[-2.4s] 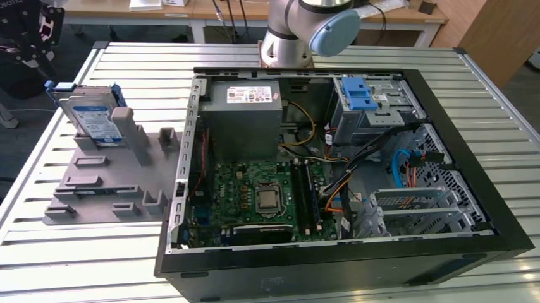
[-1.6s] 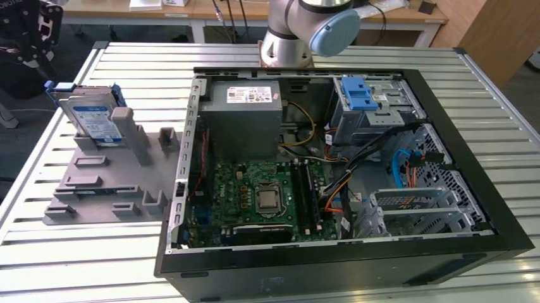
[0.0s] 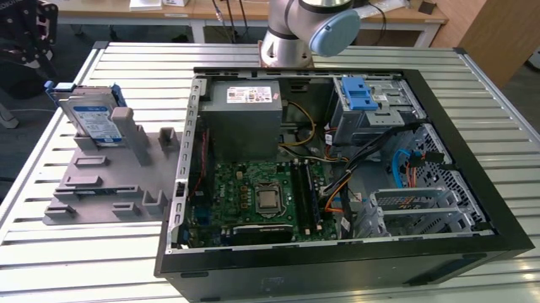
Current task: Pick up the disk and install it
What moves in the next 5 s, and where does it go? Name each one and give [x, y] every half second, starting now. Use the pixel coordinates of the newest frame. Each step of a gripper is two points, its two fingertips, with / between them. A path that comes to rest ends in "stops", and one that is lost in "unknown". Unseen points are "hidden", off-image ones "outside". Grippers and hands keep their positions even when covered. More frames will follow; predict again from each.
gripper: [48, 77]/[48, 77] [48, 77]/[48, 77] [53, 78]/[52, 79] [56, 76]/[51, 81] [61, 71]/[48, 84] [63, 69]/[47, 88] [63, 71]/[49, 90] [64, 73]/[50, 93] [65, 75]/[52, 94] stops

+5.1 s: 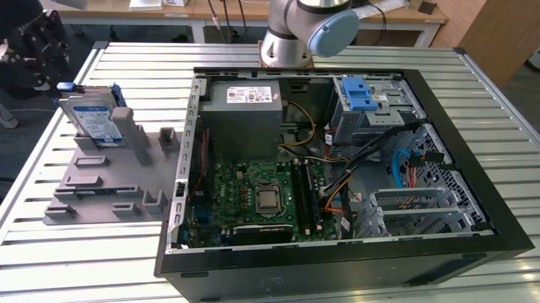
gripper: [67, 79]/[55, 98] [69, 81]/[56, 100] [70, 83]/[58, 102] [71, 85]/[59, 104] [73, 89]/[63, 106] [74, 90]/[64, 106] [74, 91]/[65, 107] [75, 93]/[66, 109] stops

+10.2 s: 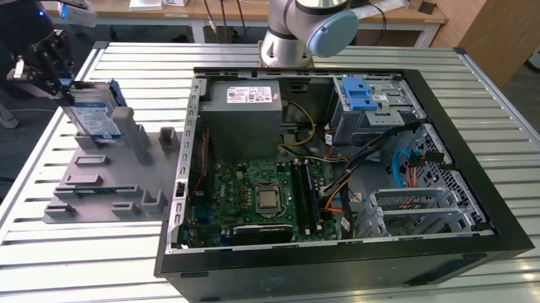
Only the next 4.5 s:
hard disk in blue caddy: [92, 109] [91, 108] [90, 107] [90, 106] [89, 105] [88, 103] [88, 102] stops
gripper: [73, 95]/[67, 106] [71, 94]/[65, 104] [71, 92]/[65, 103] [70, 91]/[64, 101] [69, 89]/[62, 100] [68, 88]/[61, 98] [66, 86]/[60, 96] [65, 84]/[59, 95] stops

